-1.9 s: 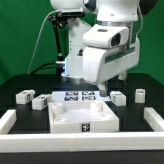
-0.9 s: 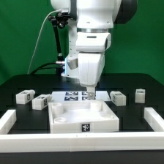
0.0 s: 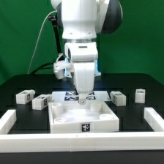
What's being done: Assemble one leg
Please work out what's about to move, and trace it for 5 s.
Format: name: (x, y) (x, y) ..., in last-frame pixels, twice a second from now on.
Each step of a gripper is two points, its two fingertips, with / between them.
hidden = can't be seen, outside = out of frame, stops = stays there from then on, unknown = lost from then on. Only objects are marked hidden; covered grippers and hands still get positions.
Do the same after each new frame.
white square tabletop: (82, 117) (82, 117) (82, 117) (82, 117) (87, 118) (104, 119) (119, 122) (120, 123) stops
gripper: (82, 103)/(78, 95) (76, 112)/(73, 102) (75, 111)/(74, 105) (74, 108)/(74, 107) (80, 108)/(79, 107) (102, 109)/(102, 108) (113, 112)/(113, 111) (113, 112)/(112, 111) (114, 117)/(111, 107) (114, 113)/(112, 103) (119, 95)/(121, 88)

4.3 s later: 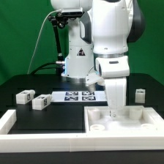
gripper: (114, 117)/(111, 107) (117, 97)/(119, 90) (117, 96)/(123, 89) (112, 93)/(130, 88) (124, 89)/(146, 89) (128, 88)/(150, 88) (126, 87)/(147, 87) (128, 85)/(149, 85) (128, 89)/(149, 89) (131, 94)/(151, 94) (132, 94)/(151, 95)

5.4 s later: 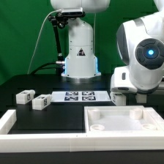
white table leg with tags: (141, 96) (140, 93) (140, 77) (140, 77) (136, 73) (138, 75) (135, 80) (141, 82) (147, 85) (147, 91) (156, 100)
gripper: (137, 94)/(146, 94) (136, 90)/(145, 91) (136, 76)/(145, 76) (134, 80)/(144, 79) (131, 72)/(141, 71) (131, 78)/(141, 77) (129, 80)/(139, 79) (129, 82)/(140, 81) (139, 84)/(150, 82) (139, 90)/(150, 88) (148, 100)/(159, 98)

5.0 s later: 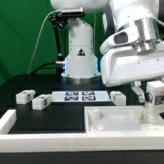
white table leg with tags: (156, 100) (151, 106) (150, 112) (151, 112) (152, 112) (152, 112) (152, 112) (152, 112) (151, 112) (150, 112) (149, 112)
gripper: (148, 100)/(159, 98) (142, 106)/(154, 104) (141, 112)/(153, 110) (142, 112)/(154, 110) (135, 113)/(161, 109) (134, 105)/(161, 101) (138, 104)/outside (137, 108)/outside (143, 108)/(160, 102) (143, 107)/(156, 104) (141, 106)/(155, 105)

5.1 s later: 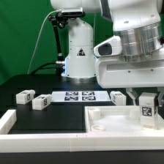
gripper: (141, 106)/(155, 105) (145, 104)/(156, 107) (143, 102)/(162, 108) (137, 105)/outside (137, 111)/outside (141, 113)/(158, 108) (143, 112)/(156, 109) (142, 111)/(156, 111) (142, 110)/(153, 112) (146, 109)/(151, 113) (144, 107)/(156, 114)

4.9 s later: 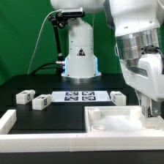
gripper: (145, 108)/(155, 114) (140, 105)/outside (135, 109)/outside (136, 110)/(162, 108) (142, 110)/(156, 109) (141, 109)/(154, 110) (146, 108)/(153, 111) (150, 107)/(152, 112) (145, 107)/(157, 115) (140, 105)/outside (131, 110)/(163, 109)

